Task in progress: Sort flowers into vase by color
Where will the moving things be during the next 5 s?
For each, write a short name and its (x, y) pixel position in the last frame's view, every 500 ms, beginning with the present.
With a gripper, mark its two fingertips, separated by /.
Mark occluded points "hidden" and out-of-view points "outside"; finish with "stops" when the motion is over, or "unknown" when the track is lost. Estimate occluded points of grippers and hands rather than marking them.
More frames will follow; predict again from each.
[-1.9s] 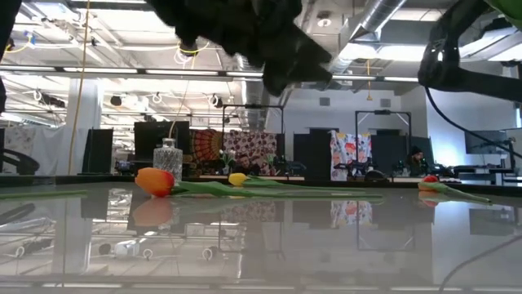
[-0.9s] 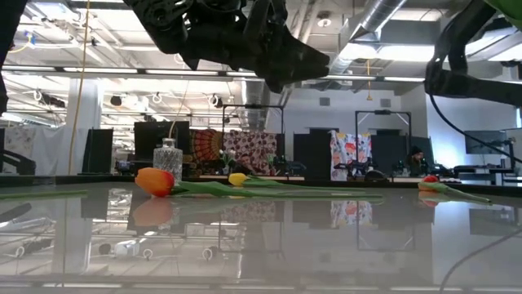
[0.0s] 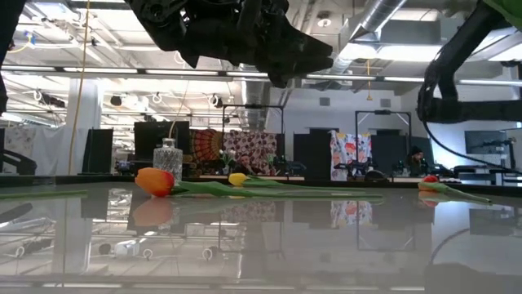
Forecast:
robot's left gripper: (331, 62)/(330, 51) outside outside outside (383, 17)/(387, 4) (365, 71)/(369, 64) (361, 76)/(365, 71) (362, 75)/(365, 69) (366, 68)/(370, 60) stops

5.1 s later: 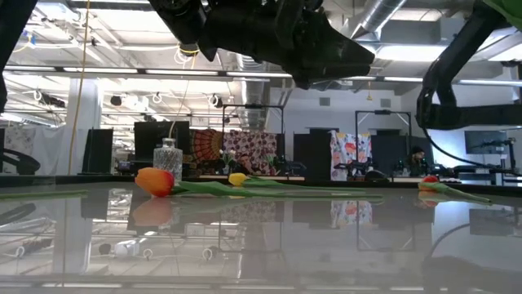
robot's left gripper: (368, 68)/(372, 58) (369, 70)/(374, 57) (380, 47)/(385, 30) outside outside outside outside outside outside outside outside

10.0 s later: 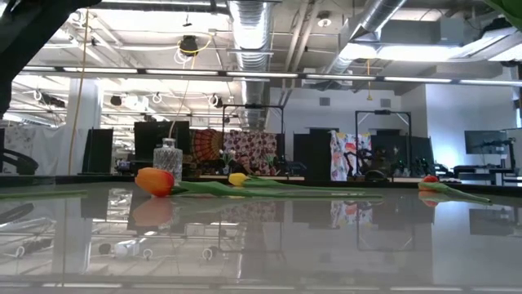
robot's left gripper: outside outside (311, 33)/(314, 24) (288, 37)/(292, 25) (292, 28)/(297, 14) (295, 23)/(299, 8) (296, 20)/(299, 5) (298, 22)/(301, 7) (296, 29)/(299, 15) (294, 39)/(298, 26) (295, 37)/(298, 22)
robot's right gripper: outside outside outside outside outside outside outside outside outside (519, 27)/(518, 28) outside

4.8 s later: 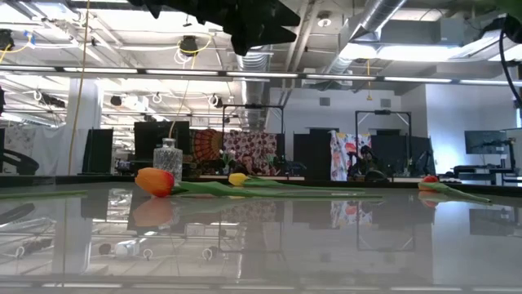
robot's left gripper: (295, 36)/(299, 22) (295, 35)/(299, 21) (295, 35)/(299, 20) (295, 35)/(299, 19) (296, 34)/(299, 19) (297, 32)/(300, 15) (297, 31)/(299, 14) (295, 35)/(296, 18) (294, 35)/(295, 19) (289, 45)/(290, 31) (289, 46)/(290, 32)

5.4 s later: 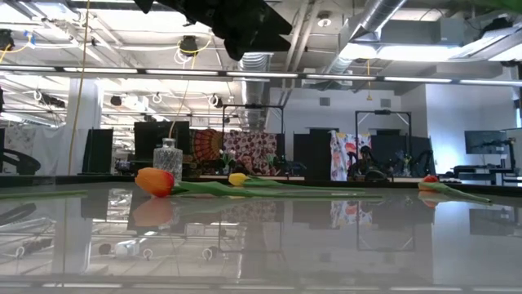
orange-red tulip with green stem: (449, 189) (449, 189) (449, 189) (449, 189) (449, 189) (449, 189) (437, 182) (381, 119) (295, 19) (231, 30) (215, 47)
robot's left gripper: (289, 46)/(290, 31) (289, 45)/(290, 31) (292, 40)/(294, 25) (280, 57)/(279, 42) (235, 125)/(224, 121) (234, 95)/(225, 84) (220, 56)/(209, 41) (223, 59)/(214, 44) (249, 96)/(236, 85) (228, 147)/(214, 140) (170, 122)/(157, 113)
robot's right gripper: outside outside outside (376, 87)/(377, 87) (418, 151)/(431, 151) (439, 188)/(457, 188) (436, 194)/(439, 194) (353, 112)/(354, 113) (297, 17)/(297, 18) (236, 17)/(236, 17) (224, 22)/(224, 23)

